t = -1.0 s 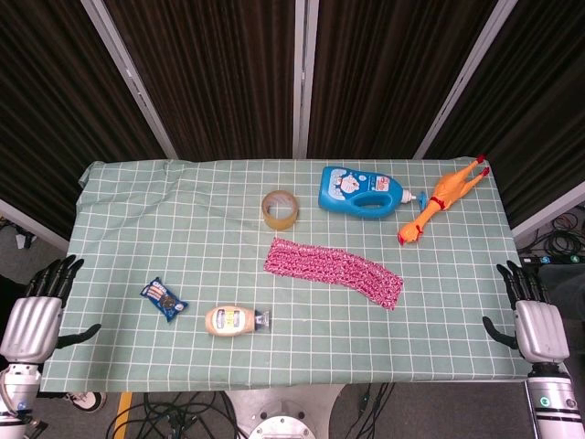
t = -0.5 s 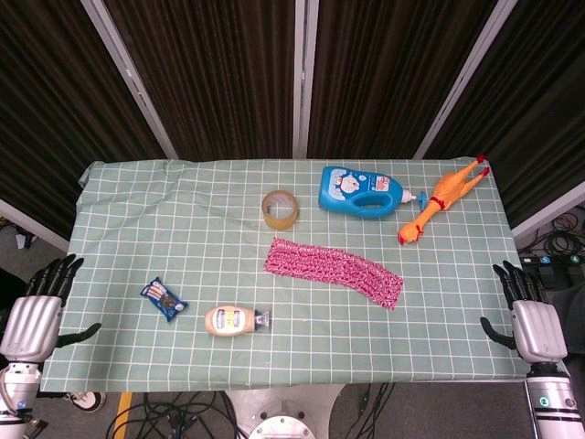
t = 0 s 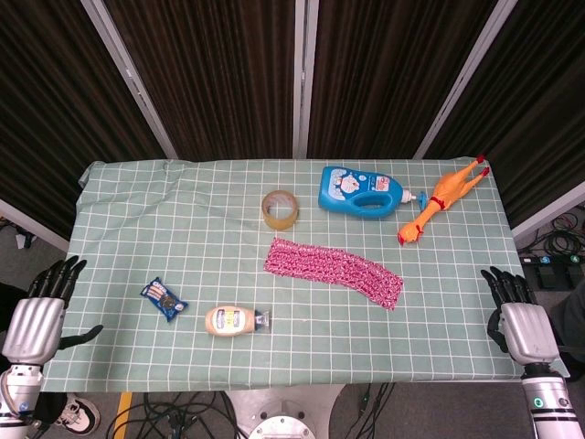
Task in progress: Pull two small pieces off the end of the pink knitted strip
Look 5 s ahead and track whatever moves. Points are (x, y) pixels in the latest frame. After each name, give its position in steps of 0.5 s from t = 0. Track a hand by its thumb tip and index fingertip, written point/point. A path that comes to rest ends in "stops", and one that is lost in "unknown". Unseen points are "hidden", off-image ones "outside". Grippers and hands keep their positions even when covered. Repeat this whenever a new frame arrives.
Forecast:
small pink patterned piece: (390, 292) (390, 292) (390, 292) (390, 292) (390, 294) (387, 305) (382, 318) (367, 328) (348, 328) (341, 327) (340, 327)
small pink patterned piece: (388, 291) (388, 291) (388, 291) (388, 291) (387, 292) (384, 299) (381, 306) stops
left robot hand: (102, 326)/(86, 261) (101, 327)/(85, 262) (99, 329)/(83, 265) (95, 330)/(77, 266) (92, 330)/(76, 266) (93, 330)/(76, 266) (93, 330)/(74, 266) (91, 329)/(72, 265) (88, 328)/(67, 263) stops
right robot hand: (489, 329)/(482, 271) (474, 333)/(457, 284) (446, 332)/(428, 291) (419, 323)/(401, 284) (408, 325)/(391, 289) (408, 338)/(391, 300) (403, 352)/(384, 314) (391, 359)/(370, 323) (373, 358)/(351, 322) (379, 351)/(356, 315) (394, 346)/(374, 309)

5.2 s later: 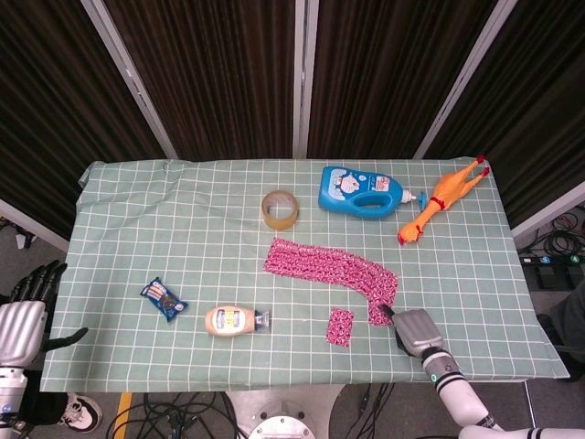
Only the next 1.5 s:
small pink patterned piece: (380, 307) (388, 306) (411, 313) (429, 321)
right robot hand: (400, 344)/(382, 306) (409, 345)/(391, 305) (431, 352)/(413, 313) (449, 360)/(432, 320)

